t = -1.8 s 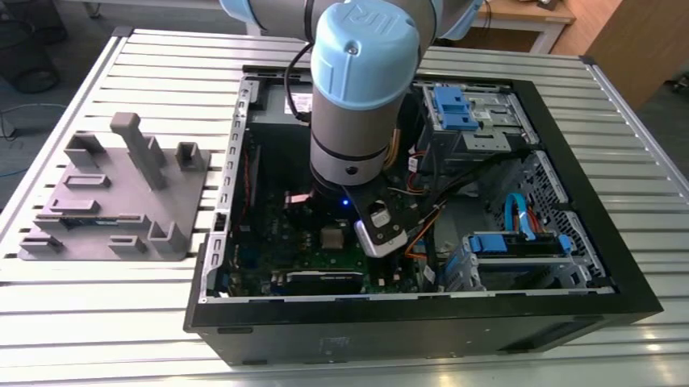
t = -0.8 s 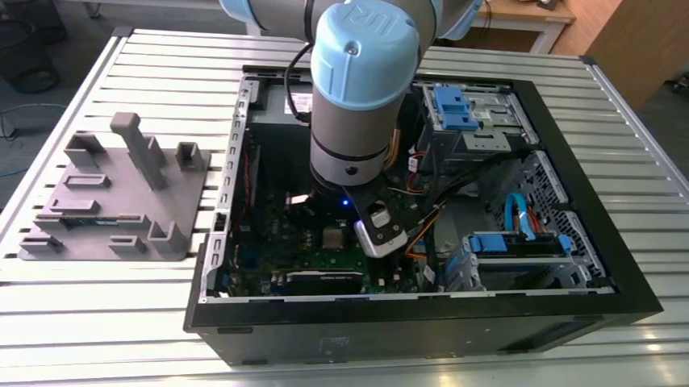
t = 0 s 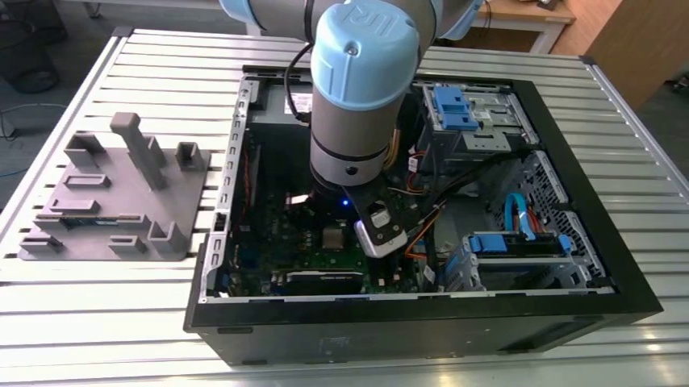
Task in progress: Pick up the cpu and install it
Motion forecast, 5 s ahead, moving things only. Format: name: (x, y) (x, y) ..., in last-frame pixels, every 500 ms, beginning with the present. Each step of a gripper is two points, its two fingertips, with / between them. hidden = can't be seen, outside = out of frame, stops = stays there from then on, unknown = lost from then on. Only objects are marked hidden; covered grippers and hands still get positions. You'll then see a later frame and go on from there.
gripper: (348, 248)/(323, 247) (348, 248)/(323, 247) (348, 246)/(323, 246) (349, 245)/(323, 244) (348, 244)/(324, 244) (342, 244)/(330, 243) (336, 243)/(335, 243) stops

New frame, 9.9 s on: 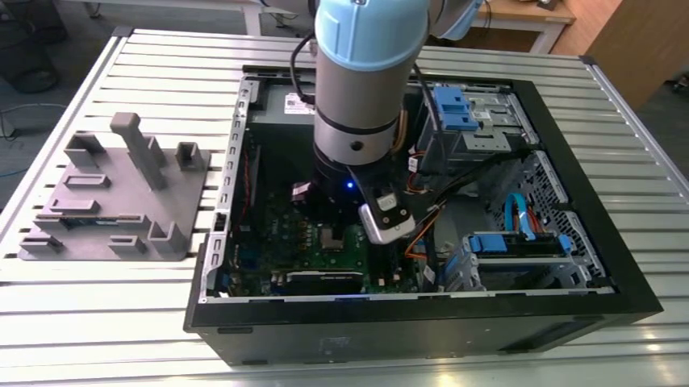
gripper: (340, 242)/(340, 242) (344, 240)/(344, 240) (346, 237)/(346, 237) (349, 236)/(349, 236) (353, 234)/(352, 234) (355, 232)/(354, 232) (355, 229)/(355, 229) (357, 225)/(357, 225) (361, 223)/(361, 223) stops

